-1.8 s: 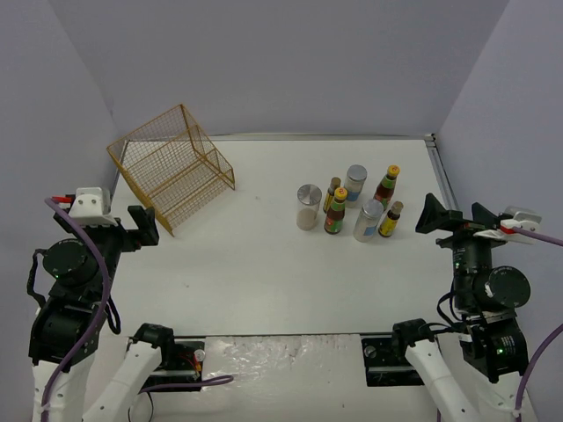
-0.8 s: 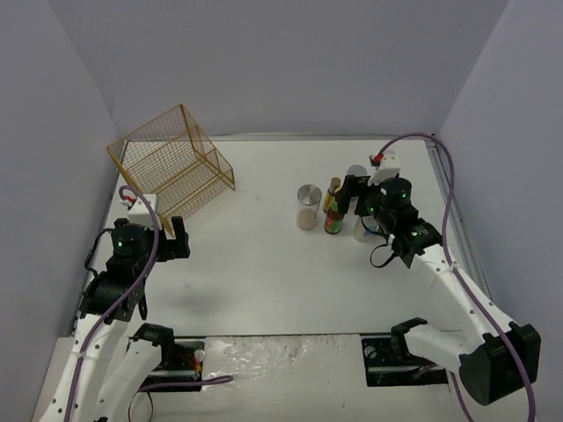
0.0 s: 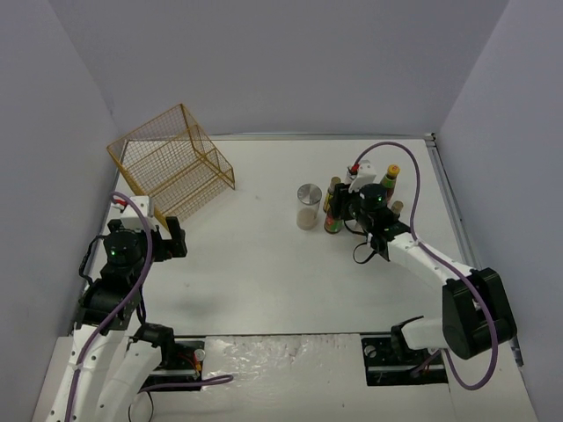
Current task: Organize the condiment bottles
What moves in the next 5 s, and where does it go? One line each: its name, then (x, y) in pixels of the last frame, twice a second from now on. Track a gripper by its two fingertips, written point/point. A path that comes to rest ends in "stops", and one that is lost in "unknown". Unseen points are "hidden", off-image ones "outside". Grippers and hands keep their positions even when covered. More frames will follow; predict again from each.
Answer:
yellow-capped sauce bottle: (335, 212) (298, 237) (262, 235) (253, 233) (254, 235) (252, 235) (252, 236) (252, 236) (247, 233) (219, 205) (162, 134)
left gripper: (113, 221)/(172, 217) (113, 221)/(172, 218) (113, 221)/(172, 217) (115, 220)/(174, 217) (142, 212)/(193, 214) (167, 206)/(212, 212) (193, 203)/(237, 212) (217, 202)/(259, 212) (224, 199)/(258, 205) (202, 169)/(226, 170) (133, 97)/(158, 89)
right gripper: (332, 199)/(347, 189) (291, 229)/(306, 217) (250, 227)/(264, 213) (238, 223)/(252, 210) (243, 227)/(258, 215) (243, 231)/(264, 214) (268, 229)/(297, 207) (304, 230)/(338, 210) (319, 232)/(354, 213) (318, 231)/(353, 212) (311, 228)/(346, 209)

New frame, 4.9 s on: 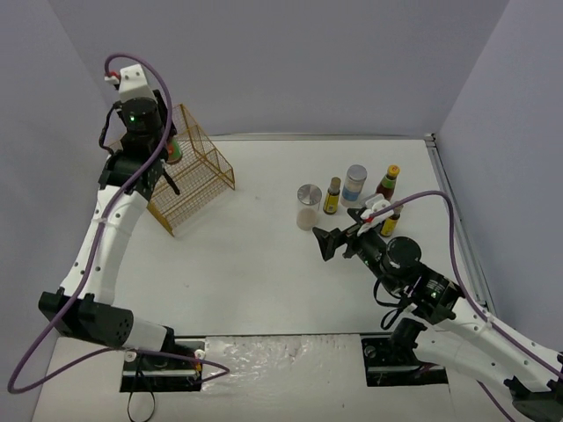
yellow-capped sauce bottle: (163, 136) (160, 129) (157, 123) (155, 119) hidden (172, 149) stops
left gripper: (134, 98)/(158, 91) (131, 92)/(155, 84) (128, 85)/(152, 77) (133, 91)/(157, 83) (147, 110)/(169, 103) (145, 115)/(174, 105) (132, 122)/(177, 108) (123, 154)/(175, 145) (127, 192)/(182, 190) (132, 203)/(187, 204) (132, 203)/(186, 204)
right gripper: (313, 228)/(348, 209) (306, 230)/(340, 210) (300, 232)/(331, 211) (296, 234)/(327, 213) (297, 236)/(330, 217) (300, 237)/(333, 219) (314, 222)/(351, 209) (349, 177)/(400, 179) (374, 155)/(428, 165) (379, 160)/(425, 169) (383, 163)/(415, 169)

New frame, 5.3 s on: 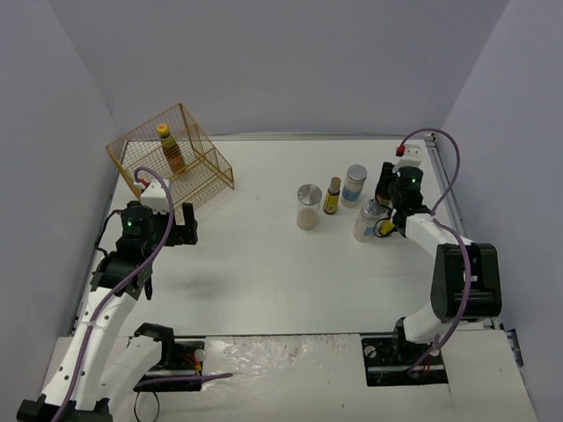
yellow-capped sauce bottle: (386, 188) (394, 149) (321, 154) (245, 194) (240, 210) (241, 215) (241, 215) (241, 215) (241, 215) (238, 216) (228, 219)
left gripper: (133, 202)/(187, 203) (131, 203)/(187, 204) (130, 203)/(185, 203) (128, 203)/(184, 203) (129, 204)/(185, 203) (135, 202)/(189, 204) (165, 195)/(214, 201) (211, 183)/(252, 197) (217, 182)/(249, 190) (222, 184)/(243, 189) (214, 185)/(235, 188)
right gripper: (385, 164)/(406, 167) (394, 126)/(416, 129) (316, 141)/(338, 135) (236, 188)/(252, 173) (231, 204)/(247, 189) (235, 210)/(251, 194) (257, 217)/(281, 190) (300, 226)/(332, 202) (305, 227)/(337, 205) (307, 229)/(340, 207) (311, 229)/(343, 209)

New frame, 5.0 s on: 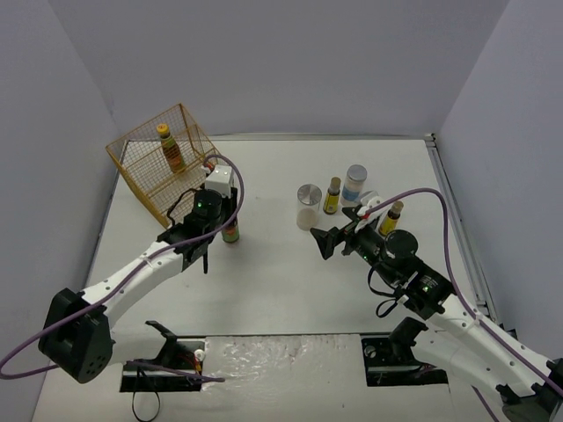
yellow-capped sauce bottle: (228, 219) (188, 164) hidden hidden hidden hidden hidden (152, 165) stops
left gripper: (214, 185)/(235, 188) (154, 131)/(181, 127) (110, 93)/(137, 84) (99, 81)/(124, 72) (117, 111)/(140, 102) (120, 127)/(148, 116) (108, 138)/(153, 119) (105, 146)/(156, 131) (140, 187)/(192, 189) (169, 189)/(216, 197) (231, 181)/(268, 196)
right gripper: (311, 229)/(343, 209) (311, 230)/(343, 209) (304, 232)/(336, 210) (299, 235)/(330, 212) (299, 237)/(330, 215) (301, 238)/(331, 217) (303, 237)/(335, 217) (317, 225)/(354, 209) (335, 201)/(394, 194) (328, 195)/(379, 185) (334, 200)/(377, 187)

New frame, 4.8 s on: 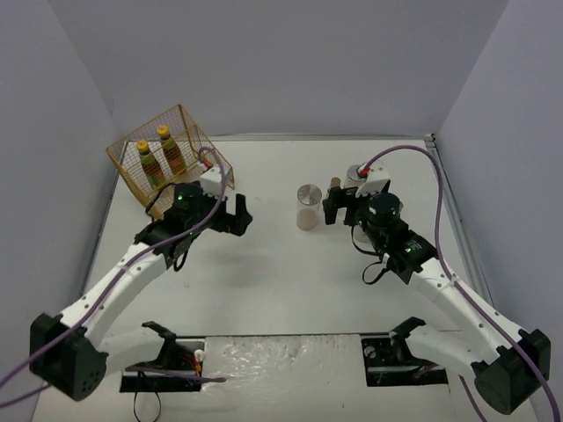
clear jar with silver lid: (308, 207) (308, 207) (308, 205) (308, 202) (300, 207) (260, 174) hidden (188, 152) (190, 157) stops
left gripper: (199, 182)/(241, 194) (268, 179)/(299, 198) (284, 173)/(317, 204) (288, 171)/(321, 204) (282, 176)/(312, 200) (236, 150)/(274, 160) (176, 119)/(219, 114) (159, 117)/(199, 106) (166, 128)/(203, 117) (164, 134)/(206, 122) (151, 139)/(201, 129)
right gripper: (325, 199)/(371, 182) (344, 202)/(384, 192) (346, 206)/(386, 196) (345, 209)/(384, 198) (345, 212)/(384, 200) (344, 214)/(382, 202) (340, 216)/(378, 203) (338, 217)/(374, 204) (336, 220)/(372, 205) (338, 219)/(378, 204) (343, 208)/(393, 202)

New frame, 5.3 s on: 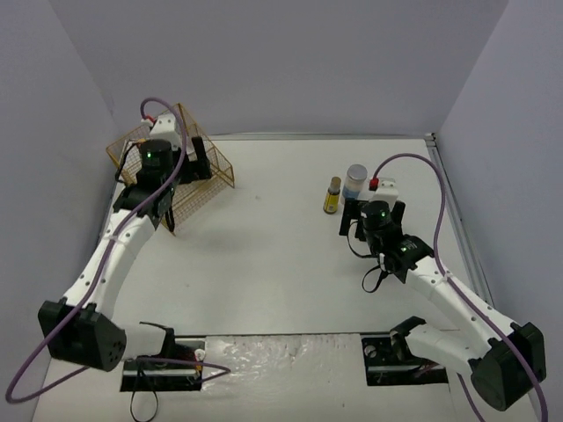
blue-labelled shaker jar: hidden (369, 221) (361, 218) (283, 219) (258, 221) (254, 222) (254, 222) (253, 220) (230, 193) hidden hidden
left gripper: (144, 142)/(197, 137) (149, 181)/(200, 182) (149, 186)/(200, 187) (147, 186)/(198, 190) (150, 183)/(201, 190) (201, 181)/(247, 196) (223, 183)/(266, 198) (235, 185)/(267, 195) (209, 168)/(242, 173) (133, 130)/(169, 123) (129, 130)/(166, 121)
right gripper: (346, 200)/(402, 203) (355, 190)/(407, 199) (352, 188)/(393, 193) (269, 200)/(300, 188) (244, 211)/(281, 183) (297, 221)/(335, 199) (314, 224)/(353, 206) (318, 228)/(356, 209) stops

